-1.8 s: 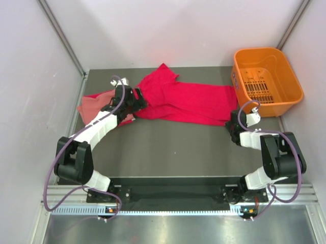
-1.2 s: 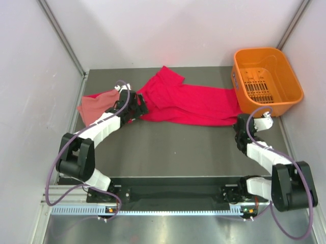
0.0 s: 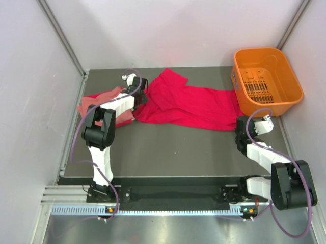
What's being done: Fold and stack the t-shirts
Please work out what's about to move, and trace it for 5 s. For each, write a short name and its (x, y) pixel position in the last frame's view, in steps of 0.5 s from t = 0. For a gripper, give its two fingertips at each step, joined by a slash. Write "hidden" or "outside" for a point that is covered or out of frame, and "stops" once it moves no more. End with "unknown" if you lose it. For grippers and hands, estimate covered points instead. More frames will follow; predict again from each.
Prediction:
red t-shirt: (184, 103) (184, 103) (184, 103) (184, 103) (184, 103) (184, 103) (184, 103) (184, 105) (183, 107) (183, 110) (182, 111)
stack of folded shirts with salmon top: (106, 108) (106, 108) (96, 112) (86, 115) stops
robot's left gripper: (140, 101)/(143, 100) (133, 108)/(134, 107) (120, 112)/(121, 112) (111, 115)/(112, 114) (125, 112)/(133, 107) (139, 113)/(149, 110) (138, 114)/(140, 113) (127, 117)/(127, 117) (126, 119)/(126, 119) (124, 125)/(124, 125) (120, 125)/(120, 125)
robot's right gripper: (243, 128)/(243, 128) (243, 128)/(243, 128) (242, 128)/(242, 128) (242, 128)/(242, 128) (242, 128)/(242, 128) (241, 128)/(241, 128) (241, 127)/(241, 127) (241, 128)/(241, 128) (242, 135)/(242, 135) (242, 134)/(248, 143) (243, 133)/(250, 141)

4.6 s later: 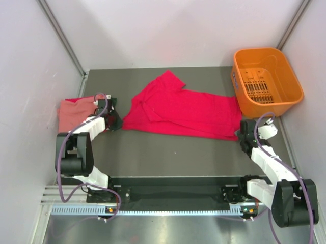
robot's right gripper: (242, 134)/(250, 144) (242, 134)/(244, 136) (232, 131)/(236, 134) (230, 132)/(233, 134) (233, 131)/(233, 131) (234, 116)/(235, 117) (236, 117)/(241, 122) (233, 131)/(240, 136) (235, 134)/(240, 137) (235, 129)/(240, 132) (237, 130)/(237, 130)

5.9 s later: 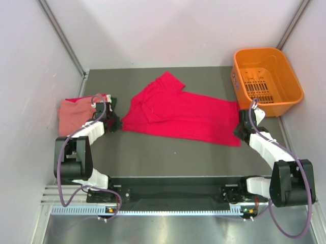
robot's left gripper: (122, 126)/(122, 126) (122, 126)/(122, 126) (122, 125)/(122, 125) (122, 124)/(122, 124) (122, 123)/(122, 123) (122, 124)/(122, 124) (121, 124)/(121, 124) (118, 123)/(121, 121) (117, 122)/(119, 120) (118, 127)/(123, 123) (124, 138)/(128, 133)
robot's right gripper: (238, 133)/(240, 134) (235, 135)/(241, 138) (238, 135)/(240, 137) (238, 136)/(238, 136) (240, 137)/(240, 137) (243, 141)/(243, 141) (241, 147)/(246, 152) (238, 141)/(245, 149) (232, 144)/(236, 150) (235, 146)/(235, 146) (235, 143)/(235, 143)

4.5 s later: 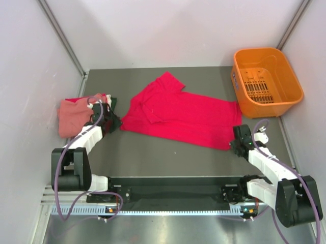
red t-shirt: (183, 115) (183, 115) (183, 115) (183, 115) (174, 108) (168, 105) (167, 107) (168, 109) (169, 92) (172, 78) (171, 103)
robot's left gripper: (118, 127)/(122, 123) (124, 138)/(128, 134) (126, 131)/(128, 127) (123, 127)/(123, 127) (113, 116)/(113, 116) (107, 116)/(107, 116) (91, 81)/(91, 81) (80, 79)/(80, 79) (105, 64)/(105, 64) (114, 79)/(114, 79) (116, 112)/(116, 112)
robot's right gripper: (235, 146)/(235, 146) (235, 143)/(235, 143) (235, 142)/(235, 142) (236, 142)/(236, 142) (234, 120)/(234, 120) (232, 115)/(232, 115) (245, 78)/(245, 78) (258, 82)/(258, 82) (245, 68)/(245, 68) (234, 77)/(234, 77) (230, 112)/(230, 112)

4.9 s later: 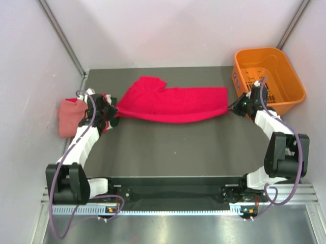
red t-shirt: (171, 102) (173, 112) (175, 121) (175, 121) (175, 121) (175, 121) (175, 121) (175, 121) (174, 122) stops
robot's left gripper: (116, 109)/(116, 109) (117, 131)/(117, 131) (107, 140)/(118, 128) (103, 114)/(116, 104) (123, 93)/(135, 85) (132, 77)/(144, 72) (139, 87)/(147, 84) (147, 86)/(147, 86) (135, 90)/(135, 90) (127, 89)/(127, 89) (127, 87)/(127, 87)
robot's right gripper: (229, 108)/(229, 108) (236, 132)/(236, 132) (241, 134)/(247, 138) (225, 108)/(241, 112) (216, 96)/(228, 97) (214, 97)/(224, 98) (214, 96)/(224, 97) (215, 96)/(224, 97) (214, 96)/(222, 97) (213, 93)/(222, 94) (213, 91)/(222, 92)

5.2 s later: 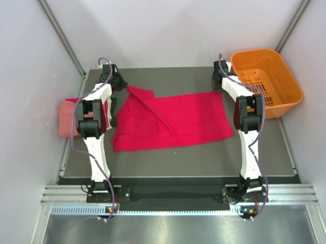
red t-shirt: (172, 120) (172, 119) (172, 120) (173, 120) (172, 120) (172, 122) (172, 125) (172, 129) stops
robot's left gripper: (127, 85)/(127, 85) (131, 83)/(131, 83) (135, 84)/(135, 84) (137, 86)/(137, 86) (134, 85)/(134, 85) (132, 89)/(132, 89) (129, 103)/(129, 103) (127, 120)/(127, 120) (124, 128)/(132, 126) (128, 119)/(137, 116) (129, 119)/(138, 116)
robot's right gripper: (215, 90)/(223, 91) (220, 93)/(220, 93) (225, 93)/(225, 93) (226, 92)/(226, 92) (223, 98)/(223, 98) (226, 101)/(226, 101) (230, 108)/(230, 108) (233, 115)/(233, 115) (229, 113)/(239, 117) (216, 107)/(224, 108) (216, 116)/(222, 117)

